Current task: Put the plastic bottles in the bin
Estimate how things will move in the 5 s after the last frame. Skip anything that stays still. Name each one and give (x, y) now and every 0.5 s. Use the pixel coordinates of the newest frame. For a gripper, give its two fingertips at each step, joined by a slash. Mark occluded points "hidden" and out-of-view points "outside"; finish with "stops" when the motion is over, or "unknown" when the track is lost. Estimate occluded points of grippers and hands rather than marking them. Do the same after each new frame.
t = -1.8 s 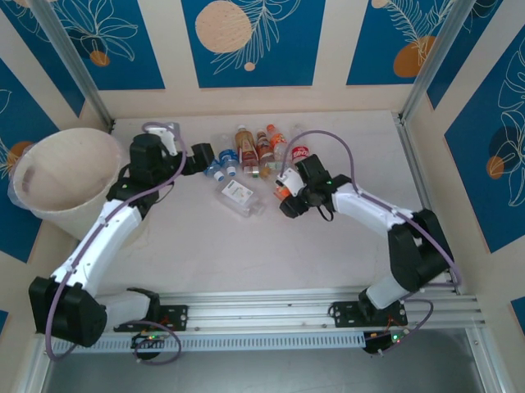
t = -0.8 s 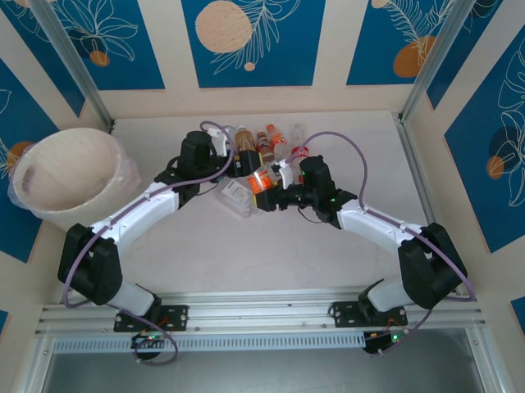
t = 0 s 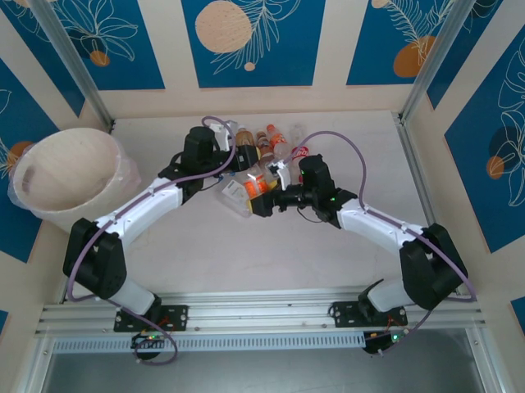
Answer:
clear bottle with wide orange label: (253, 181) (237, 178) (203, 164) (148, 146) hidden hidden hidden (65, 202) hidden (65, 202) (65, 202)
robot's left gripper: (251, 153)/(259, 151) (236, 150)/(245, 149) (196, 135)/(208, 135) (116, 98)/(134, 96) (39, 117)/(56, 110) (17, 162)/(31, 154) (5, 168)/(39, 156) (49, 140)/(86, 130) (91, 137)/(127, 124) (133, 150)/(158, 139) (137, 154)/(161, 142)
robot's right gripper: (247, 199)/(262, 190) (269, 180)/(289, 172) (296, 171)/(319, 172) (298, 169)/(321, 172) (297, 169)/(320, 172) (289, 164)/(312, 167) (286, 164)/(308, 166) (291, 163)/(315, 168) (301, 156)/(320, 161) (296, 151)/(317, 155) (299, 158)/(318, 161)

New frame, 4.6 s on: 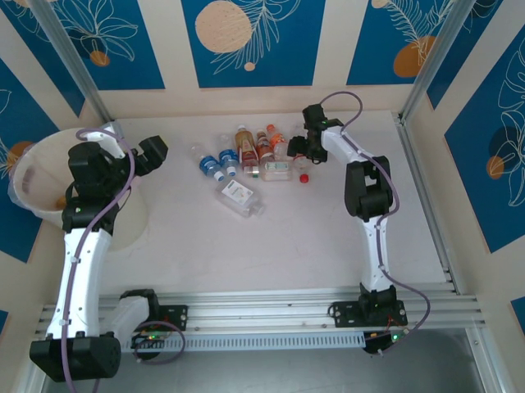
red-label cola bottle: (301, 151) (310, 153) (318, 155) (315, 158) (294, 162) (262, 162) (257, 166) (255, 168) (234, 166) (188, 145) (118, 136)
robot's left gripper: (134, 151)/(159, 139) (137, 154)/(162, 142) (149, 154)/(171, 143) (192, 148)/(209, 145) (239, 149)/(255, 148) (250, 149)/(268, 148) (253, 136)/(267, 135) (254, 133)/(265, 133) (230, 131)/(244, 133) (165, 109)/(188, 111) (58, 92)/(90, 86)
robot's right gripper: (296, 153)/(317, 157) (301, 160)/(318, 162) (312, 159)/(327, 163) (314, 165)/(327, 167) (284, 176)/(293, 174) (258, 174)/(266, 172) (252, 177)/(258, 174) (253, 178)/(265, 172) (288, 162)/(313, 159) (314, 156)/(338, 164) (314, 157)/(337, 166)

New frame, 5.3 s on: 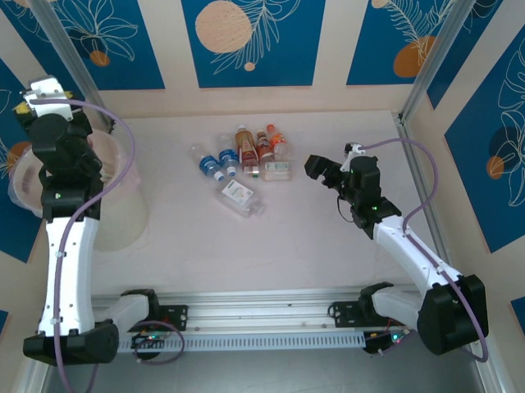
red-label cola bottle: (72, 133) (82, 148) (93, 163) (101, 174) hidden hidden (113, 165) stops
white bin with plastic liner: (80, 188) (83, 189) (86, 189) (89, 190) stops
robot's left gripper: (23, 108)/(52, 98) (54, 140)/(77, 130) (72, 156)/(93, 147) (63, 156)/(85, 148) (80, 152)/(116, 141) (109, 133)/(145, 123) (195, 151)/(227, 148) (198, 173)/(225, 161) (181, 158)/(203, 145) (193, 165)/(210, 154) (197, 164)/(210, 156)

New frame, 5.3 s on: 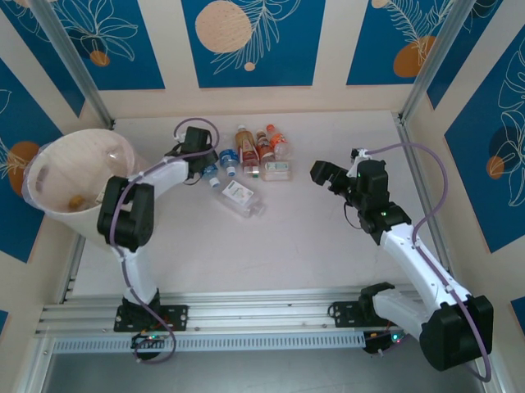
blue-label water bottle: (206, 165) (212, 146) (179, 133) (131, 141) hidden hidden hidden hidden (97, 179) stops
robot's left gripper: (196, 160)/(210, 153) (206, 134)/(221, 129) (174, 116)/(190, 113) (102, 129)/(125, 121) (52, 157)/(74, 146) (55, 181)/(84, 162) (56, 179)/(88, 154) (119, 144)/(154, 130) (169, 145)/(199, 142) (175, 153)/(204, 152) (175, 154)/(204, 152)
robot's right gripper: (320, 163)/(343, 174) (306, 162)/(327, 165) (294, 166)/(315, 165) (284, 167)/(305, 164) (280, 163)/(300, 159) (277, 164)/(298, 160) (277, 165)/(298, 162) (289, 162)/(313, 167) (279, 169)/(300, 158) (277, 181)/(289, 162) (280, 188)/(287, 176)

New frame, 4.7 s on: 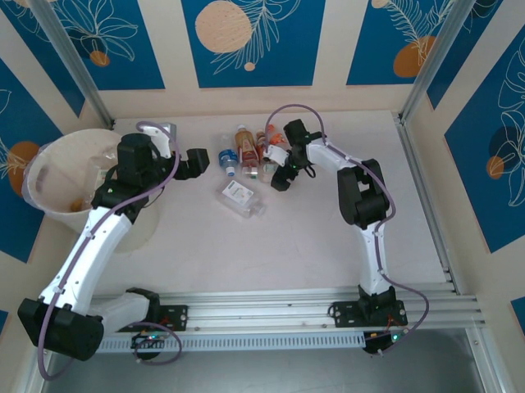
clear bottle with green and white label: (268, 173) (273, 182) (272, 184) (264, 181) (255, 180) (244, 177) (217, 159) (169, 138) hidden hidden hidden
robot's left gripper: (175, 153)/(204, 152) (176, 155)/(205, 153) (197, 160)/(221, 156) (229, 159)/(248, 155) (244, 158)/(252, 156) (235, 155)/(244, 153) (198, 133)/(210, 133) (136, 110)/(152, 109) (64, 110)/(82, 104) (34, 147)/(55, 139) (53, 135)/(92, 118)
robot's right gripper: (277, 185)/(286, 167) (283, 192)/(289, 180) (288, 191)/(298, 180) (263, 195)/(274, 188) (253, 197)/(262, 190) (265, 180)/(284, 168) (290, 163)/(316, 161) (293, 160)/(320, 160) (293, 158)/(320, 158) (293, 158)/(320, 158) (294, 164)/(320, 165)

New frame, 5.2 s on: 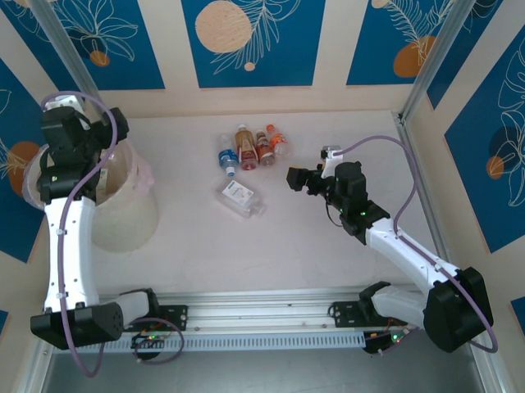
small bottle with orange cap: (278, 142) (278, 142) (278, 142) (278, 142) (278, 142) (278, 142) (278, 142) (278, 142) (280, 141) (284, 140) (289, 138)
robot's left gripper: (76, 131)/(111, 115) (76, 135)/(111, 117) (49, 148)/(83, 127) (58, 161)/(84, 137) (100, 134)/(127, 117) (158, 121)/(187, 114) (205, 126)/(233, 118) (212, 138)/(235, 133) (213, 147)/(233, 143) (219, 149)/(233, 146) (216, 145)/(229, 141)
robot's right gripper: (295, 165)/(321, 166) (298, 164)/(324, 165) (296, 161)/(321, 162) (296, 157)/(321, 160) (296, 157)/(321, 160) (297, 159)/(321, 162) (304, 162)/(328, 166) (307, 165)/(332, 170) stops

